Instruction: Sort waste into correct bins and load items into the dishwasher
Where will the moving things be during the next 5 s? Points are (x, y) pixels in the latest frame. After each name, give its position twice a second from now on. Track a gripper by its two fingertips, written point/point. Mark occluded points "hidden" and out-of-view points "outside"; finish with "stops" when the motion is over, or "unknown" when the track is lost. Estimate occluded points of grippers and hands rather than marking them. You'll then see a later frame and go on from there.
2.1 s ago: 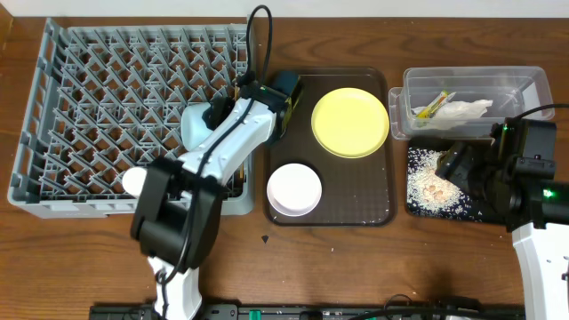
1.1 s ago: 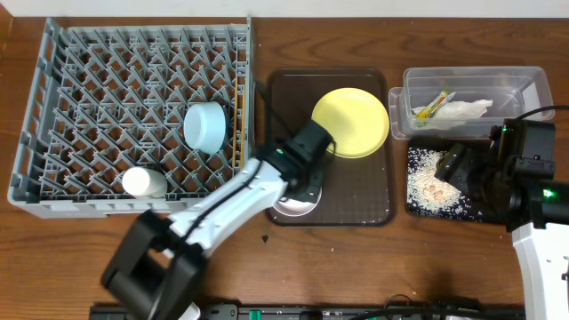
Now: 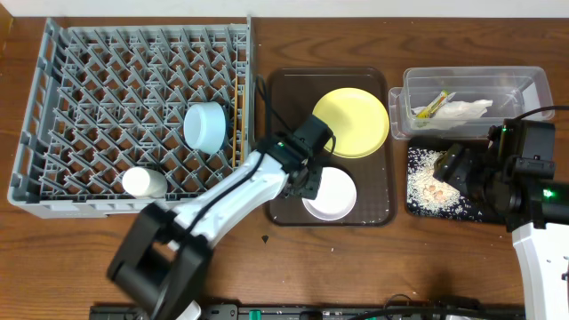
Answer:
pale pink bowl: (329, 193) (326, 195) (262, 148) (150, 101) (109, 105) (128, 107) (144, 116) (159, 123) stops
robot's left gripper: (293, 183)/(312, 188) (304, 197)/(306, 197) (232, 133)/(234, 133) (122, 98)/(124, 99) (93, 103)/(94, 103) (114, 101)/(115, 102) (130, 99)/(147, 105) (186, 94)/(214, 100) (297, 119)/(320, 122) (283, 122)/(308, 124) (268, 134)/(295, 137)
robot's right gripper: (437, 162)/(470, 183) (437, 162)/(470, 183) (437, 162)/(470, 183) (438, 158)/(470, 179) (437, 158)/(470, 178) (438, 157)/(470, 178) (438, 157)/(470, 178) (437, 158)/(470, 179) (428, 157)/(455, 170) (362, 162)/(384, 170) (355, 150)/(373, 160)

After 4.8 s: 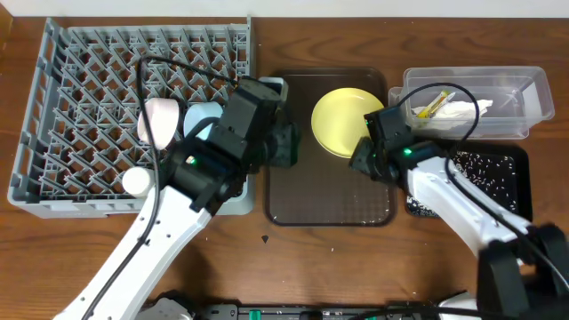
yellow plate: (350, 123) (332, 139) (339, 133) (341, 135) (332, 156) (344, 244) (343, 267) (340, 261) (343, 261) (342, 247) (334, 181)
robot's left gripper: (272, 131)/(298, 133) (267, 138)/(293, 141) (262, 137)/(298, 142) (280, 141)/(319, 149) (301, 153)/(321, 158) (288, 149)/(290, 150) (280, 149)/(282, 149) (274, 151)/(280, 152) (271, 151)/(282, 153) (270, 150)/(283, 154) (260, 147)/(294, 156)
robot's right gripper: (357, 155)/(376, 164) (362, 155)/(366, 157) (373, 143)/(373, 143) (374, 135)/(374, 135) (369, 139)/(371, 138) (360, 144)/(378, 136) (360, 152)/(380, 145) (364, 187)/(384, 185) (360, 219)/(378, 214) (366, 229)/(370, 228) (375, 187)/(375, 187)

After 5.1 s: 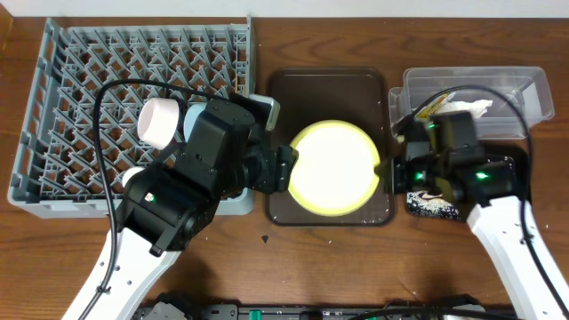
yellow plate: (333, 168) (316, 156) (312, 158) (276, 149) (170, 123) (107, 107) hidden hidden hidden hidden hidden
robot's left gripper: (260, 145)/(296, 155) (261, 139)/(299, 148) (263, 139)/(295, 148) (255, 144)/(260, 145) (119, 102)/(125, 102) (88, 106)/(93, 107) (102, 103)/(119, 108) (106, 99)/(110, 100) (100, 98)/(106, 100) (95, 92)/(135, 99) (129, 96)/(177, 100)
robot's right gripper: (376, 169)/(376, 169) (358, 151)/(358, 151) (352, 147)/(352, 147) (349, 155)/(362, 147) (363, 160)/(384, 157) stops

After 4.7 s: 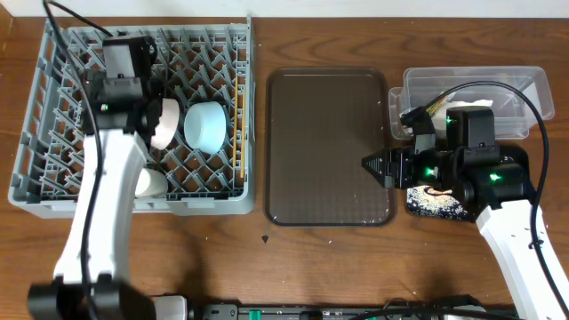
robot's left gripper: (96, 85)/(141, 90) (154, 112)/(204, 121) (156, 133)/(210, 147) (157, 133)/(210, 146) (157, 133)/(211, 147) (157, 133)/(211, 147) (157, 133)/(211, 147) (157, 133)/(211, 147) (134, 137)/(192, 144) (154, 173)/(201, 174) (162, 177)/(206, 178)
robot's right gripper: (364, 162)/(386, 158) (369, 156)/(393, 149) (379, 174)/(419, 149) (391, 165)/(439, 142) (417, 179)/(470, 168) (409, 182)/(459, 171) (403, 187)/(451, 178) stops

